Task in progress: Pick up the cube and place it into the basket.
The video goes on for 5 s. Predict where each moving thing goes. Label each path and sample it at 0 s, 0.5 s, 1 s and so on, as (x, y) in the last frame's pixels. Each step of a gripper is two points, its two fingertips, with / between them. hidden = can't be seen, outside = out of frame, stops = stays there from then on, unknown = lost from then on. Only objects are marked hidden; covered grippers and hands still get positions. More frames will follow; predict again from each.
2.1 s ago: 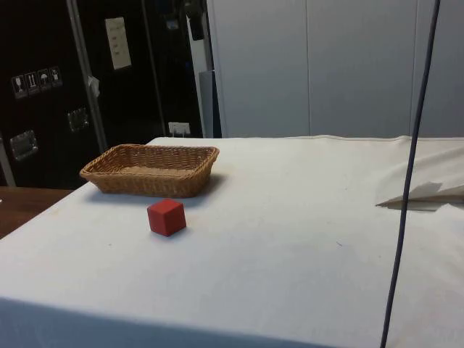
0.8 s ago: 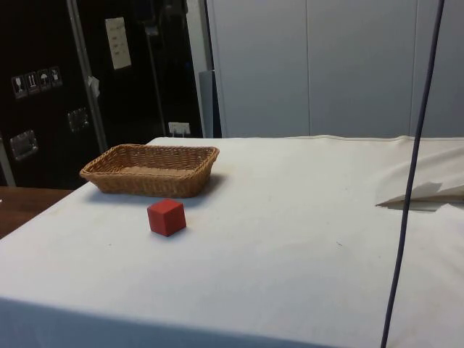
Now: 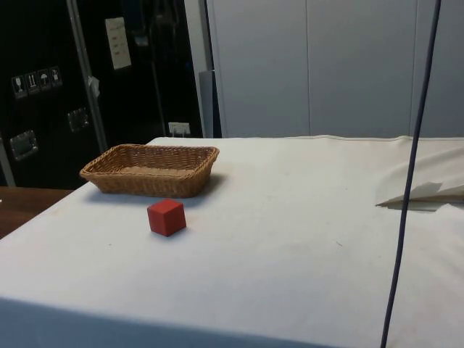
black two-finger gripper: (145, 65)/(174, 52) (145, 75)/(174, 61) (141, 85)/(172, 68) (137, 95)/(170, 76) (133, 107)/(168, 85) (134, 116)/(169, 94) (136, 137)/(172, 116) (141, 158)/(175, 138) (144, 177)/(179, 158) (146, 195)/(182, 175) (149, 203)/(184, 183)

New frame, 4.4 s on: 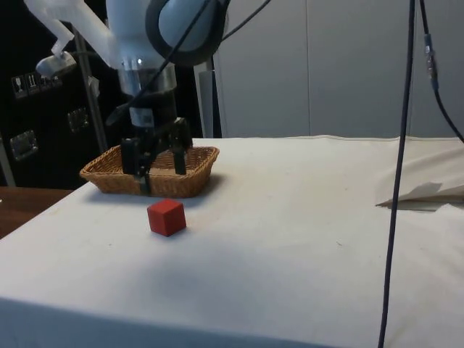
red cube: (167, 217) (167, 217) (167, 217) (167, 217) (167, 217) (167, 217) (171, 215) (171, 213) (169, 198) (167, 182) (165, 161)
black two-finger gripper: (146, 193)/(181, 173) (148, 201)/(183, 181) (151, 210)/(185, 190) (149, 215)/(185, 194) (149, 217)/(186, 197) (151, 223)/(186, 203) (157, 224)/(182, 205) (157, 223)/(180, 205) (155, 208)/(177, 189) (153, 192)/(174, 174) (151, 170)/(172, 152)

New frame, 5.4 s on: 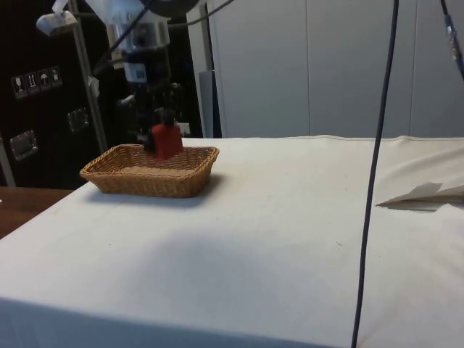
red cube: (163, 142) (164, 119) (162, 110) (159, 110) (156, 110) (151, 113) (156, 113) (159, 115) (161, 116) (163, 118) (159, 123)
black two-finger gripper: (149, 152)/(170, 133) (150, 128)/(170, 111) (149, 118)/(168, 102) (147, 118)/(164, 103) (145, 118)/(160, 103) (141, 121)/(155, 106) (148, 120)/(158, 107) (152, 122)/(161, 108) (154, 125)/(163, 110) (157, 127)/(165, 112) (152, 131)/(161, 117)

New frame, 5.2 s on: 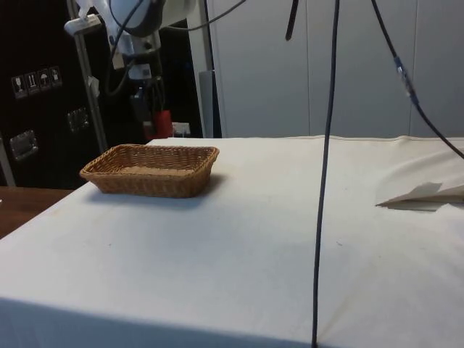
red cube: (157, 125) (156, 129) (152, 141) (151, 151) (150, 159) (151, 163) stops
black two-finger gripper: (150, 133)/(160, 119) (148, 138)/(158, 124) (144, 150)/(154, 136) (144, 160)/(153, 145) (144, 168)/(153, 154) (142, 169)/(154, 154) (139, 164)/(153, 148) (135, 151)/(151, 135) (137, 141)/(151, 126) (141, 133)/(155, 120) (148, 131)/(161, 118)

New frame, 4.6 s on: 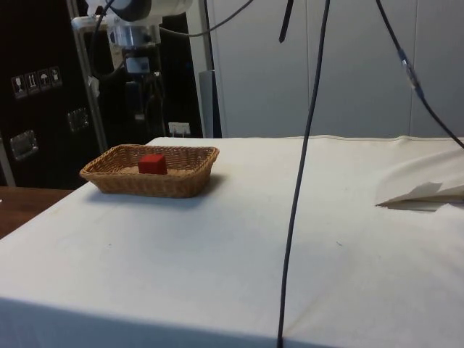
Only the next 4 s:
black two-finger gripper: (142, 132)/(155, 118) (150, 131)/(163, 118) (160, 130)/(173, 118) (175, 130)/(188, 120) (189, 130)/(203, 123) (201, 129)/(215, 123) (210, 129)/(224, 121) (217, 128)/(232, 117) (223, 128)/(237, 114)

